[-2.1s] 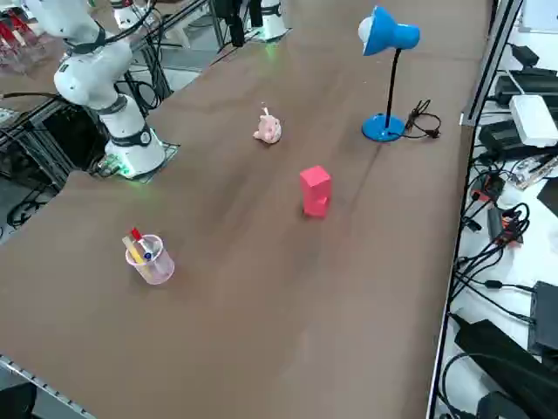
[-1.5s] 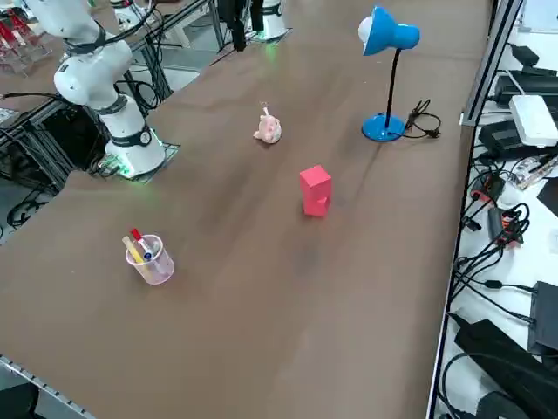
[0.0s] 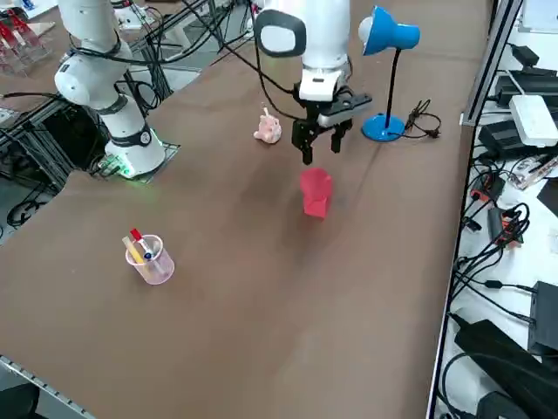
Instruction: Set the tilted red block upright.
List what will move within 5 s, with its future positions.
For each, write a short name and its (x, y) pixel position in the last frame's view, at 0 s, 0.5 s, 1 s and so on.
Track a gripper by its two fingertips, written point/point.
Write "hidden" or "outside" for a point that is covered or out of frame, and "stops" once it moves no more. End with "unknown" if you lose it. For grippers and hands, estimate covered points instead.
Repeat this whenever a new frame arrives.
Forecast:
red block: (316, 182) (316, 182) (316, 182) (316, 182) (316, 182) (316, 182) (316, 182) (316, 182) (316, 179) (317, 175) (317, 170)
gripper: (307, 163)/(336, 152) (302, 171)/(333, 160) (301, 176)/(332, 166) (301, 178)/(331, 168) (301, 179)/(332, 169) (302, 182)/(332, 172) (302, 184)/(332, 174) (301, 188)/(330, 178) (304, 189)/(327, 180) (308, 180)/(325, 168) (312, 177)/(323, 163)

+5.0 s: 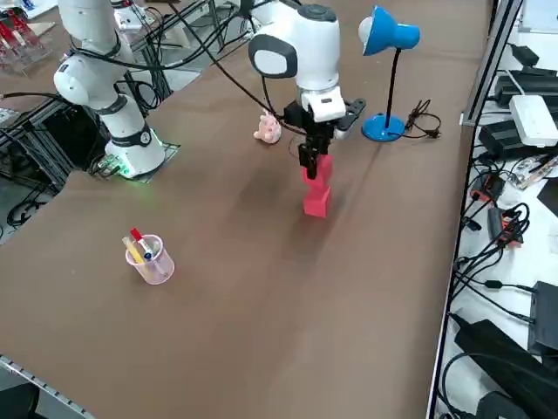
red block: (317, 170) (322, 172) (326, 173) (325, 176) (323, 179) (323, 180) (322, 181) (321, 182) stops
gripper: (312, 177)/(323, 163) (317, 179)/(325, 164) (322, 182)/(331, 166) (320, 186)/(329, 171) (320, 187)/(329, 172) (319, 188)/(328, 173) (319, 189)/(328, 173) (318, 190)/(327, 175) (314, 192)/(324, 176) stops

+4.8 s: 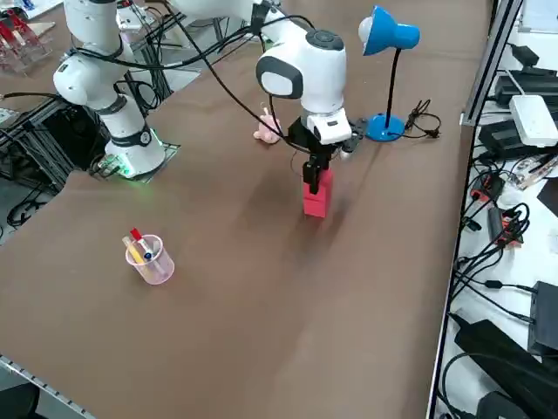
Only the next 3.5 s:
gripper: (314, 192)/(324, 176) (313, 193)/(323, 177) (311, 194)/(325, 173) (312, 193)/(325, 172) (310, 190)/(323, 169) (314, 184)/(327, 163) (318, 155)/(332, 133) (295, 95)/(308, 73)

